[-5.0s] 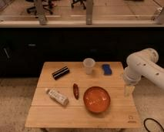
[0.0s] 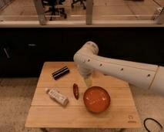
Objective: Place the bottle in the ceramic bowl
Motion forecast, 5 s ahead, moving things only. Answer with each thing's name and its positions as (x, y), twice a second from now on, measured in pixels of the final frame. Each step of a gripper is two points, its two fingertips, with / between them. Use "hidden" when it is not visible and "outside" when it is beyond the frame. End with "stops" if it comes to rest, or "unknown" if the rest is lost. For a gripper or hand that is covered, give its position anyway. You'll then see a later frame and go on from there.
robot's right gripper: (89, 85)/(79, 70) (81, 85)/(71, 71) (77, 85)/(65, 71) (73, 85)/(60, 72) (70, 85)/(56, 74) (67, 85)/(52, 75) (64, 86)/(49, 78) (65, 87)/(49, 80) (65, 88)/(49, 82) (64, 90)/(48, 85) (64, 91)/(47, 87)

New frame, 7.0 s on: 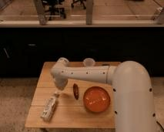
robot's right gripper: (60, 89)/(59, 88) (64, 90)/(56, 87) (67, 92)/(52, 86) (68, 95)/(52, 88) (65, 96)/(48, 90) (62, 98)/(45, 93) (58, 102)/(39, 98) (56, 106)/(38, 102) (54, 108)/(41, 105) (50, 105)/(47, 105) (51, 103)/(50, 102)

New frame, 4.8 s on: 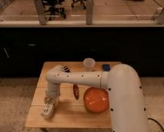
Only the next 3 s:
white labelled plastic bottle: (50, 106) (54, 103) (60, 101) (67, 98) (73, 96) (76, 95) (83, 94)
robot's right gripper: (50, 104)/(48, 104) (52, 101)/(51, 101) (58, 97)/(57, 97) (67, 94)/(66, 93) (74, 91)/(73, 90) (77, 89)/(76, 88) (83, 89)/(82, 88)

